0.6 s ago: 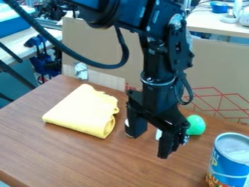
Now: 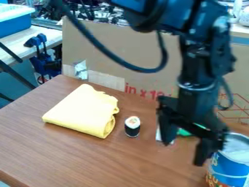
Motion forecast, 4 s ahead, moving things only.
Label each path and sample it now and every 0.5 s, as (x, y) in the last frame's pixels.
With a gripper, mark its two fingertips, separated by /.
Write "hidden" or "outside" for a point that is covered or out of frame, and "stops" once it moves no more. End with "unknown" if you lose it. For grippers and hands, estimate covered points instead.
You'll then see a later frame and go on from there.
blue soup can: (231, 165) (231, 165) (231, 165) (231, 165) (228, 166) (217, 181) (212, 185) hidden hidden
black robot gripper: (167, 144)/(198, 165) (180, 143)/(211, 162) (193, 142)/(224, 159) (203, 141)/(234, 158) (198, 145)/(232, 161) (179, 166)/(215, 183) (172, 178)/(210, 186) outside outside

